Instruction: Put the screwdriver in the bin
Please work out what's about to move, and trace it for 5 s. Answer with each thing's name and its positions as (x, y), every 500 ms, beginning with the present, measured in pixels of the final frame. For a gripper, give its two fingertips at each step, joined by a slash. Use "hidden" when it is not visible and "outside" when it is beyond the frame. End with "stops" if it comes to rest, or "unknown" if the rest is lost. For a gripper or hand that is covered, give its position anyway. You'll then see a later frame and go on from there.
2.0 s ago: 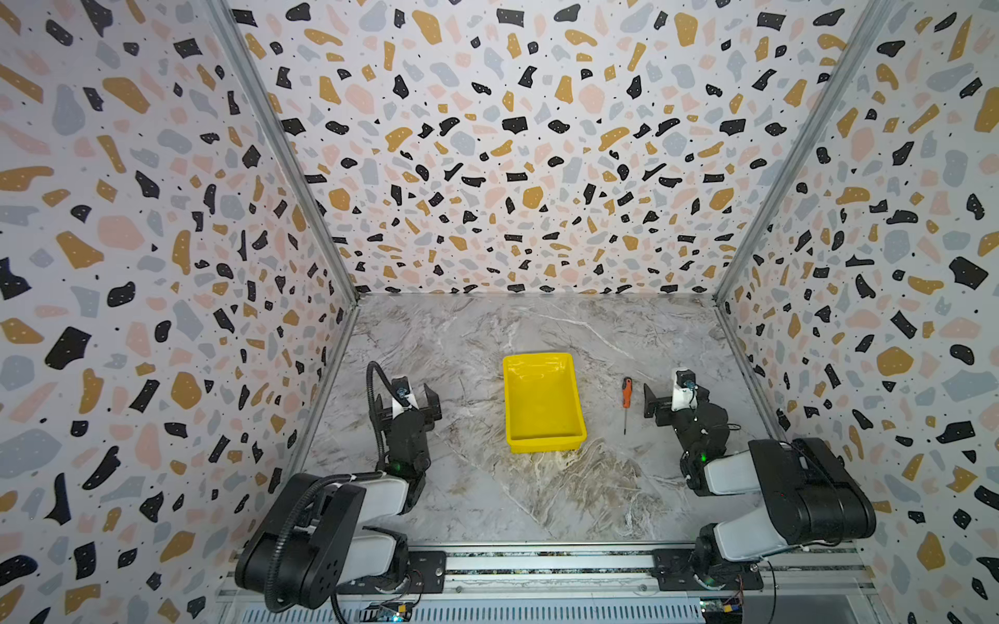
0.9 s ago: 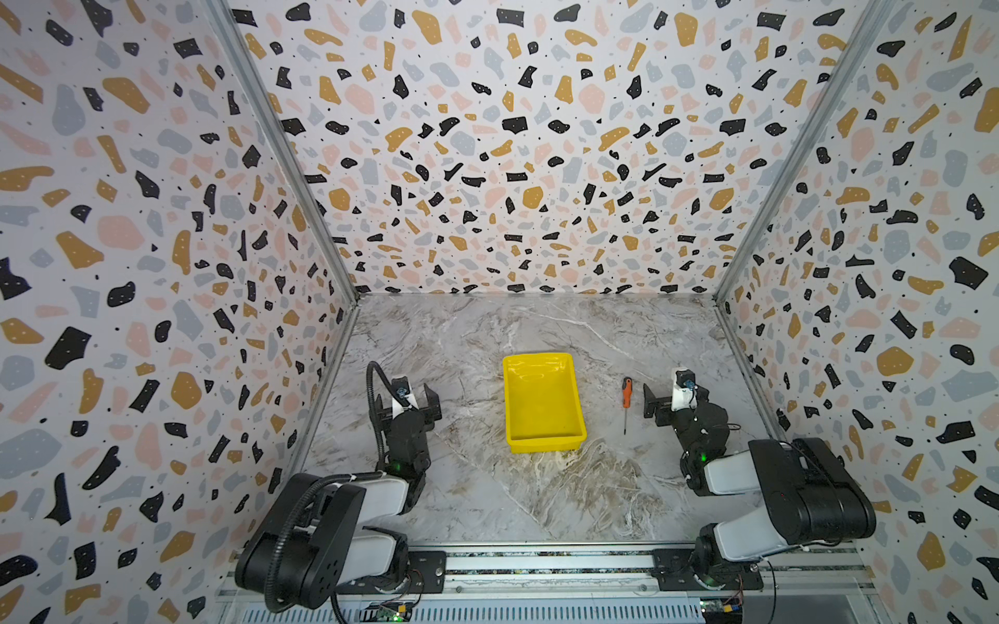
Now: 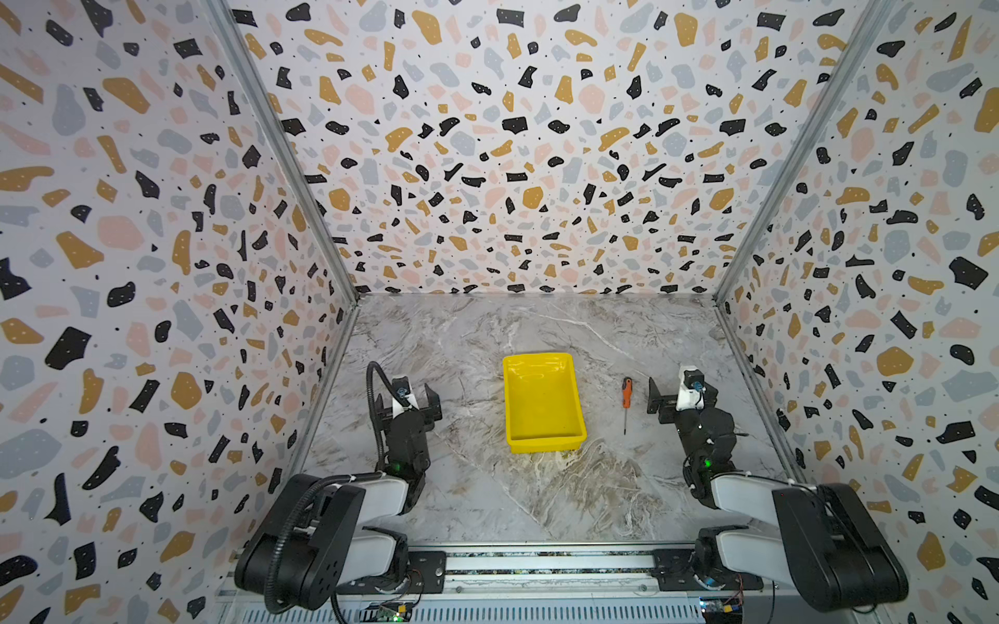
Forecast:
left gripper: (379, 395)/(426, 384) (387, 377)/(437, 374) (402, 396)/(449, 396) (417, 411)/(460, 410) (408, 412)/(450, 410) (406, 418)/(448, 415) stops
right gripper: (651, 378)/(699, 376) (666, 368)/(713, 370) (656, 422)/(693, 425) (662, 423)/(697, 427) (684, 429)/(714, 435) (639, 391)/(660, 395) (621, 391)/(638, 390) (625, 396)/(633, 396) stops

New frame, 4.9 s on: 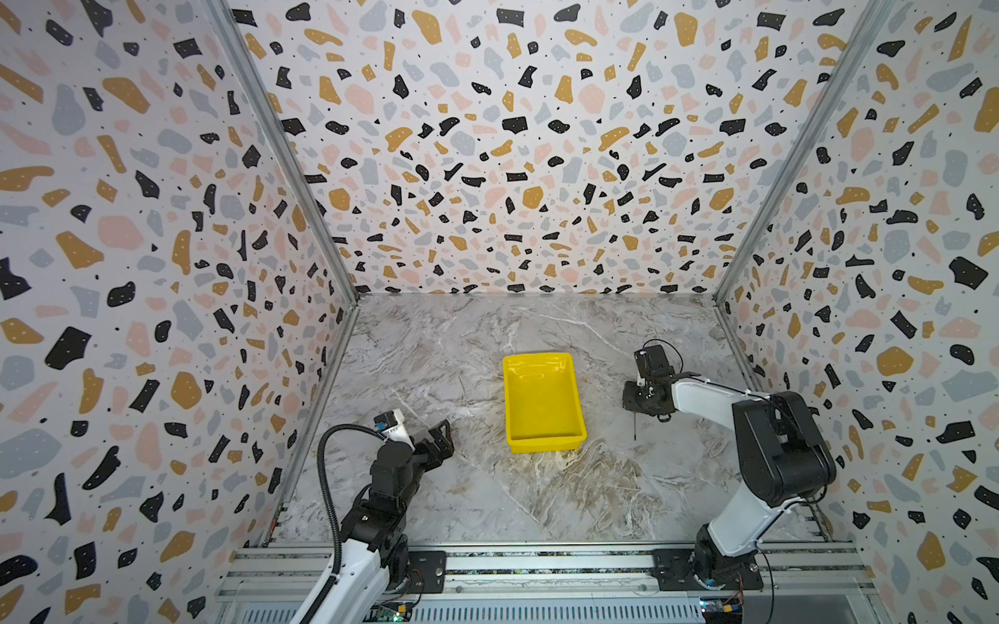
orange-handled screwdriver: (634, 406) (617, 398) (554, 402) (541, 407) (532, 409) (526, 407) stops
left gripper: (404, 421)/(446, 420) (409, 415)/(451, 413) (429, 417)/(468, 420) (415, 418)/(455, 417) (409, 417)/(451, 415) (409, 417)/(451, 415) (409, 417)/(451, 415) (409, 417)/(451, 415) (409, 417)/(451, 415) (408, 417)/(450, 415) (394, 423)/(436, 410)
right gripper: (626, 399)/(637, 399) (609, 392)/(620, 392) (546, 395)/(557, 395) (535, 402)/(544, 401) (526, 404)/(535, 402) (529, 388)/(544, 387) (570, 352)/(600, 349) (617, 391)/(657, 380) (642, 396)/(687, 390) (646, 392)/(692, 390) (644, 386)/(692, 384)

